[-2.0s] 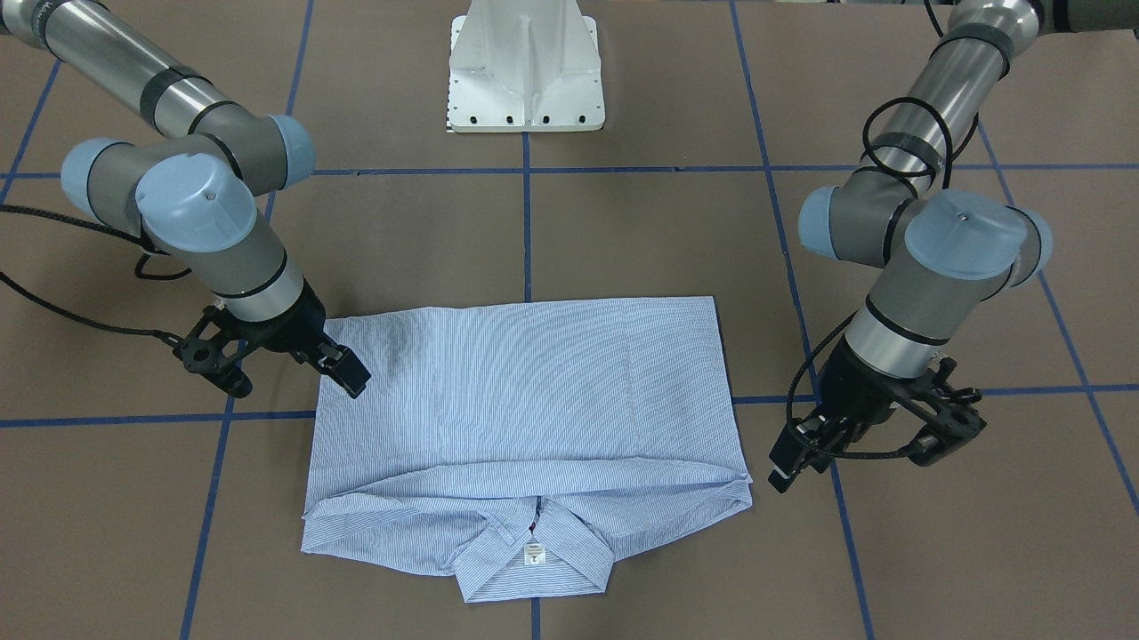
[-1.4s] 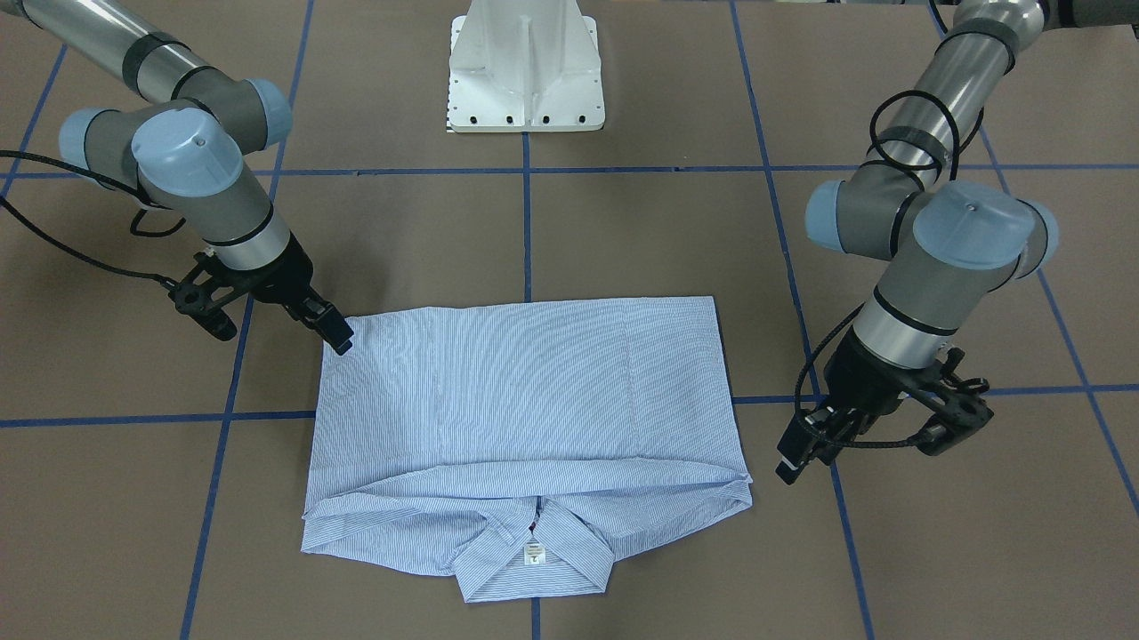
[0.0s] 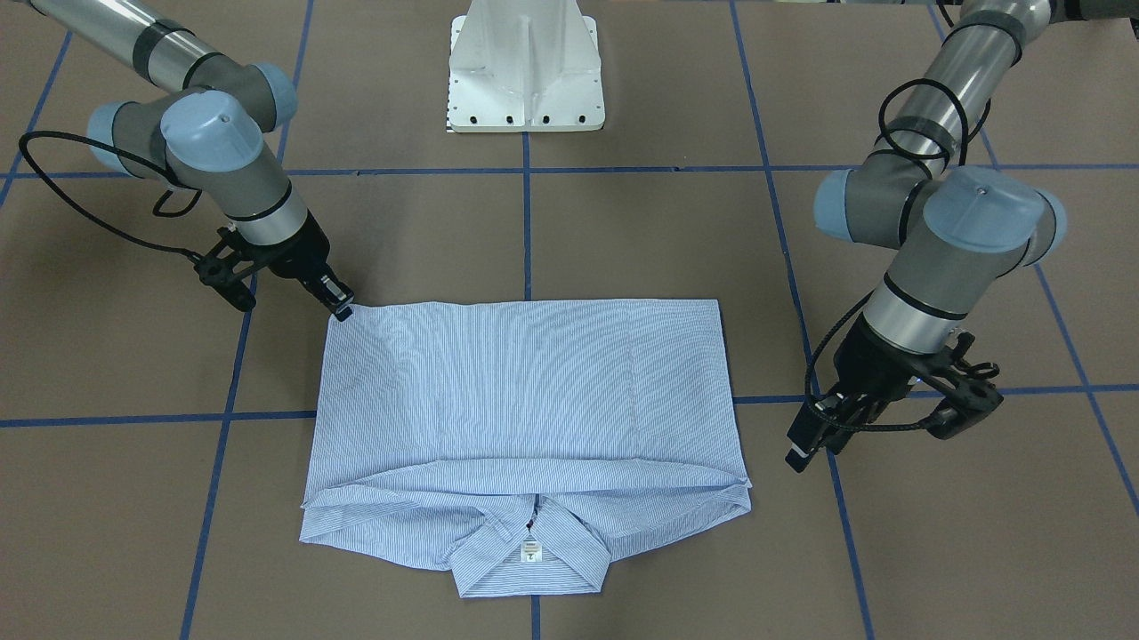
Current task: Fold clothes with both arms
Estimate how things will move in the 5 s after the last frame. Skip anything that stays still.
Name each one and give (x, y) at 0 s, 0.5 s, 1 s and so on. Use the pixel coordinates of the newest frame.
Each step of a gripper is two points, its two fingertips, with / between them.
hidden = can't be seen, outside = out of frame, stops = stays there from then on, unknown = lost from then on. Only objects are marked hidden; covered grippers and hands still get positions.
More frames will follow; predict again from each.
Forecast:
light blue striped shirt: (527, 434) (503, 373) (480, 312) (466, 277) (466, 277) (466, 277) (466, 277) (466, 277) (479, 291) (521, 335) (562, 379)
robot's left gripper: (829, 452)/(794, 467) (828, 440)/(794, 455) (810, 406)/(774, 418) (756, 329)/(719, 338) (686, 277)/(650, 288) (673, 283)/(640, 296) (680, 287)/(648, 300) (663, 296)/(659, 298) (677, 318)/(677, 319) (717, 445)/(716, 445) (715, 527)/(712, 528)
robot's right gripper: (346, 318)/(345, 317) (349, 217)/(348, 216) (402, 96)/(400, 95) (410, 101)/(381, 87) (362, 183)/(323, 159) (346, 215)/(306, 191) (346, 225)/(306, 199) (347, 223)/(307, 198) (353, 219)/(313, 195) (358, 221)/(318, 198) (400, 227)/(357, 209)

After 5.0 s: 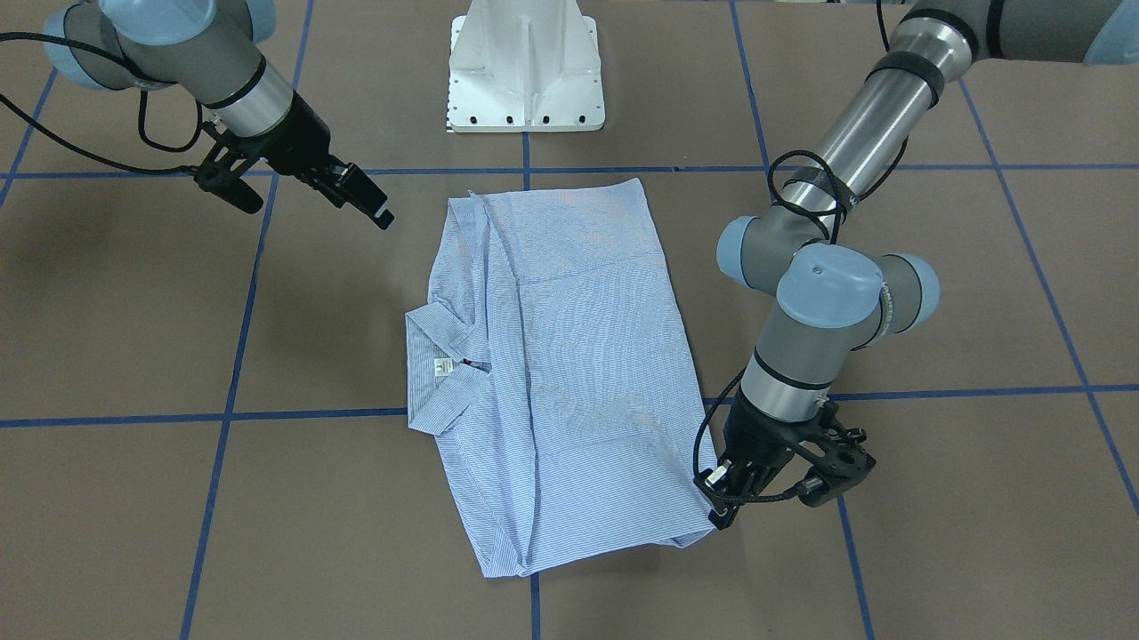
robot's left gripper: (715, 527)/(713, 528) (768, 452)/(728, 460) (812, 424)/(772, 428) (816, 422)/(776, 427) (816, 421)/(775, 426) (816, 420)/(775, 425) (818, 414)/(777, 418) (830, 395)/(790, 397) stops
robot's right gripper: (398, 227)/(356, 209) (464, 234)/(416, 218) (493, 214)/(434, 215) (515, 231)/(457, 237) (477, 243)/(420, 249) (405, 236)/(346, 245) (434, 240)/(374, 251) (489, 268)/(430, 278) (469, 300)/(411, 311) (382, 333)/(319, 351) (383, 340)/(316, 359)

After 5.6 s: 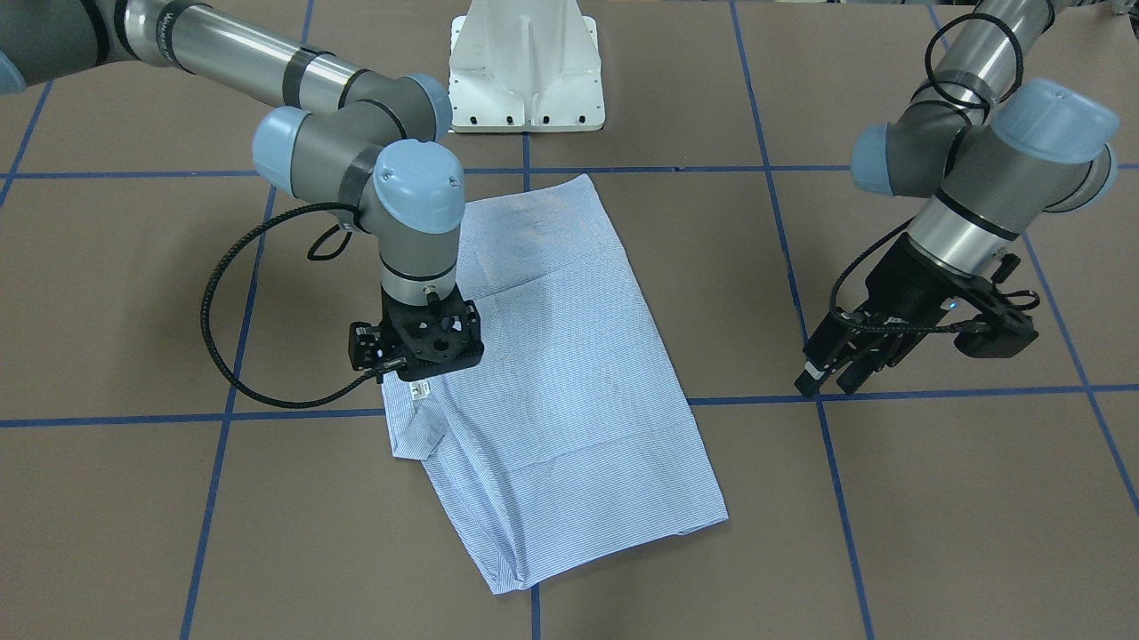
robot's right gripper: (464, 377)/(398, 392) (460, 413)/(394, 427) (379, 460)/(308, 477) (384, 427)/(311, 438) (418, 324)/(358, 313) (446, 263)/(401, 242) (430, 249)/(391, 224) (428, 246)/(394, 222) (429, 242)/(396, 218) (424, 240)/(399, 222) (415, 228)/(414, 227)

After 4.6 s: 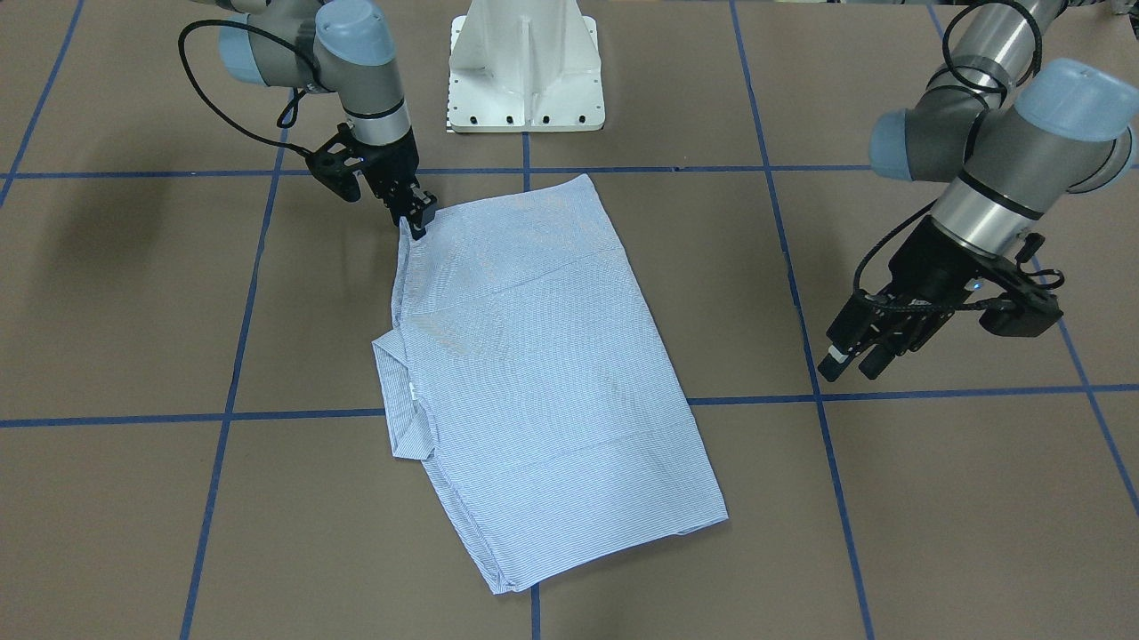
light blue striped shirt: (546, 384) (545, 382) (543, 376) (538, 361) (536, 357) (536, 355) (536, 354) (536, 353) (535, 343) (533, 323) (537, 350)
robot's left gripper: (864, 377)/(825, 378) (863, 377)/(825, 378) (859, 370)/(822, 371) (752, 282)/(723, 286) (665, 217)/(639, 223) (642, 187)/(616, 193) (633, 178)/(611, 183) (624, 180)/(616, 181) (616, 173)/(616, 173) (613, 131)/(613, 131) (651, 183)/(651, 183)
robot's right gripper: (422, 240)/(401, 224) (416, 227)/(414, 226) (426, 211)/(425, 210) (443, 187)/(442, 186) (444, 183)/(443, 182) (446, 181)/(445, 180) (446, 177)/(445, 177) (446, 177)/(445, 176) (447, 173)/(446, 172) (437, 141)/(436, 140) (425, 193)/(424, 192)

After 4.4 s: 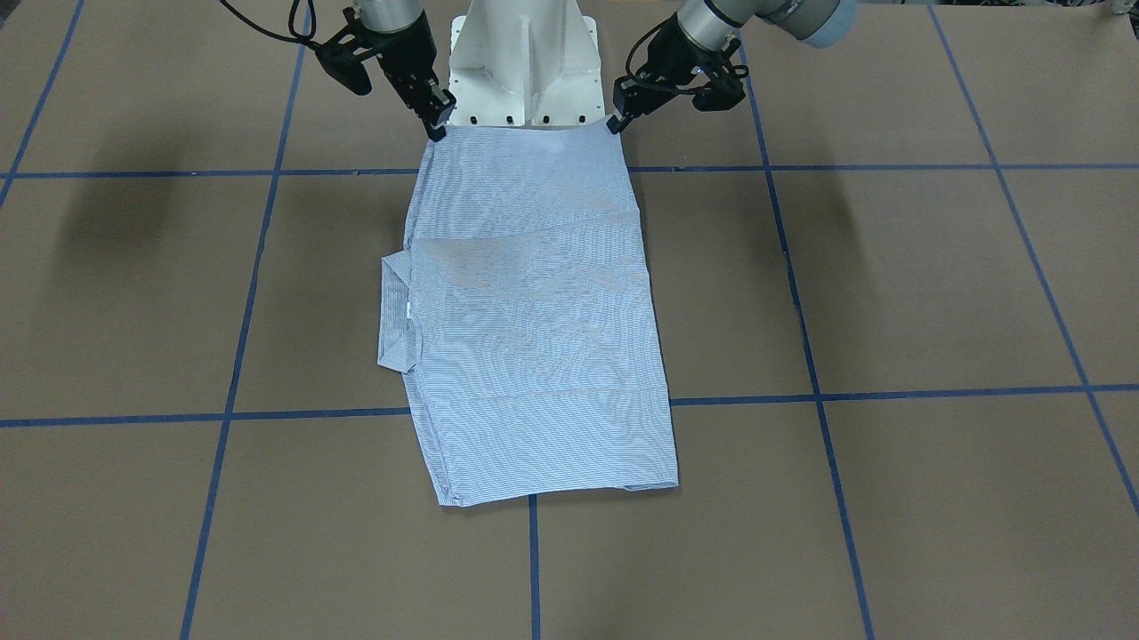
light blue striped shirt: (532, 318) (537, 345) (541, 373) (546, 400) (547, 410) (547, 417) (548, 425) (550, 433) stops
robot's left gripper: (610, 133)/(610, 133) (646, 169)/(646, 169) (658, 272)/(658, 273) (685, 349)/(684, 349) (691, 398)/(691, 398) (690, 449)/(689, 449) (685, 482)/(684, 482) (699, 498)/(680, 509) (712, 498)/(683, 515) (789, 439)/(760, 445) (961, 379)/(922, 368)
robot's right gripper: (439, 141)/(438, 141) (428, 180)/(426, 179) (413, 258)/(412, 257) (430, 341)/(428, 340) (427, 393)/(425, 392) (432, 446)/(431, 444) (430, 470)/(428, 468) (446, 493)/(417, 471) (467, 504)/(409, 463) (419, 469)/(360, 433) (252, 401)/(183, 384)

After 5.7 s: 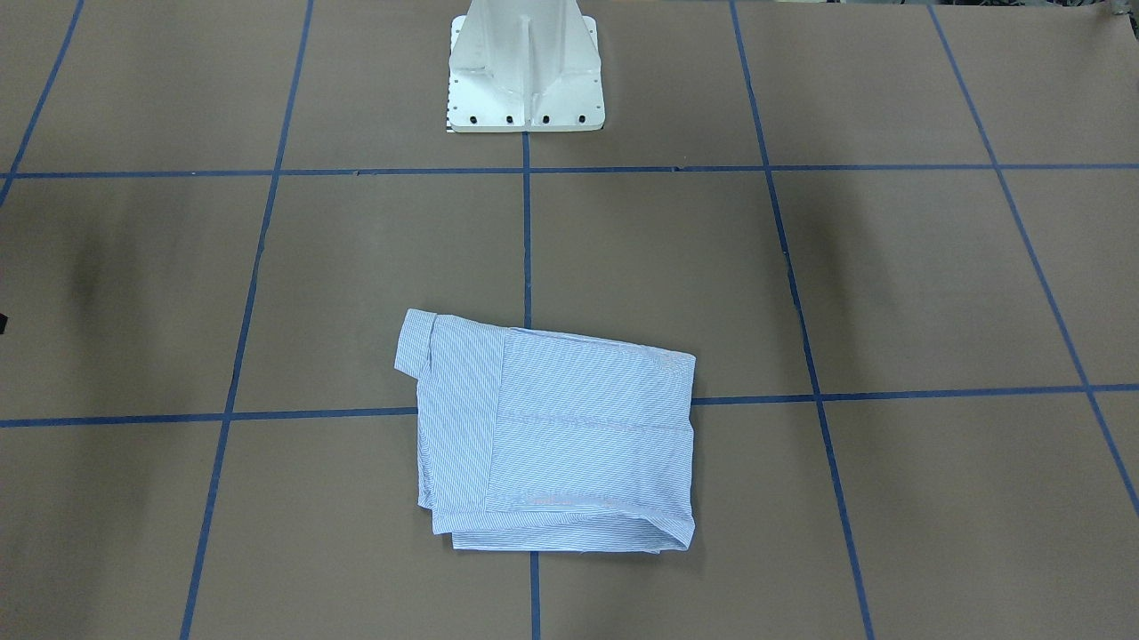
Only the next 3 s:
robot's right gripper: (9, 331)/outside outside outside outside outside stops

